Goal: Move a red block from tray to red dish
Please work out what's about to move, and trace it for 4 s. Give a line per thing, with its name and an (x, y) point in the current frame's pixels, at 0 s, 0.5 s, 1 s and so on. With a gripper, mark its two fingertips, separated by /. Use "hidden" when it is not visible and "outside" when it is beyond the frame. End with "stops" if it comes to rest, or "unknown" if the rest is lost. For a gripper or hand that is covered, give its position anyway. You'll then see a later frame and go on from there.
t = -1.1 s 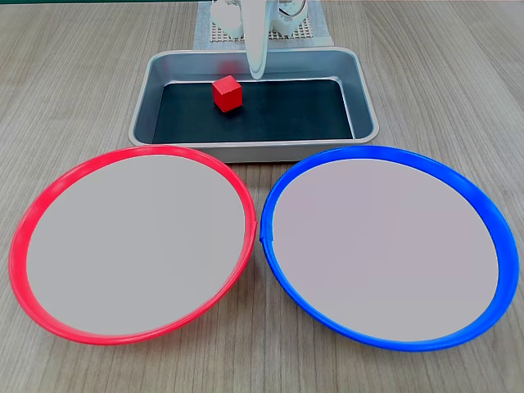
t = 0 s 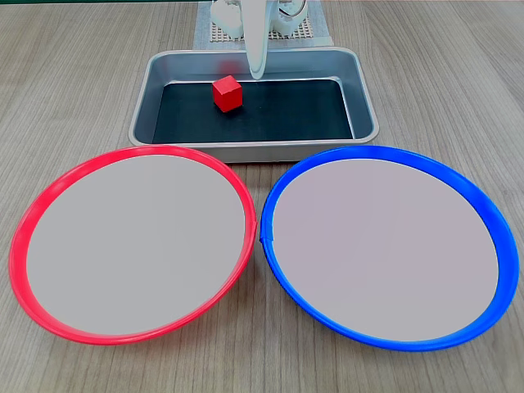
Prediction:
red block: (227, 93) (227, 93) (227, 93) (210, 96) (181, 101) (153, 106) (147, 253) (152, 275) (153, 273)
white robot gripper: (257, 78)/(256, 70) (233, 72)/(243, 76) (208, 66)/(230, 82) (186, 72)/(211, 93) (165, 85)/(187, 108) (144, 98)/(163, 122) (124, 187)/(166, 210) (146, 114)/(153, 118) (243, 84)/(242, 78)

